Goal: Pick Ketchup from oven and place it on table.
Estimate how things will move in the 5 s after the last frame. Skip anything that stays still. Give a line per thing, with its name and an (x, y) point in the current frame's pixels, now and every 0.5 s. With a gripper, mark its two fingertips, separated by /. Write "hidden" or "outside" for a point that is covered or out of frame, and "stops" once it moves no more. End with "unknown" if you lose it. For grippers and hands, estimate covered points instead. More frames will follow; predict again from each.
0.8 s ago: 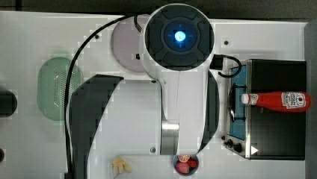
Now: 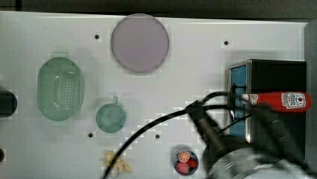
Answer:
red ketchup bottle: (278, 101) (278, 101) (278, 101) (278, 101) (278, 101) (279, 100) (280, 100) (282, 97) (284, 90) hidden hidden
gripper: (221, 150)/(197, 113) (259, 127)/(248, 95) (281, 127)/(276, 98) (303, 111)/(303, 81) (289, 113)/(289, 88) (280, 112)/(281, 89) (288, 110)/(290, 92) (286, 118)/(286, 100) (306, 92)/(305, 69) (244, 80)/(234, 55) (175, 78)/(160, 60)

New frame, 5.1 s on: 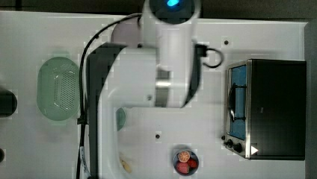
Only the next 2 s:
gripper: (166, 81)/(152, 65) (164, 96)/(153, 83) (179, 105)/(170, 92) (173, 107)/(160, 90) (170, 91)/(153, 70)

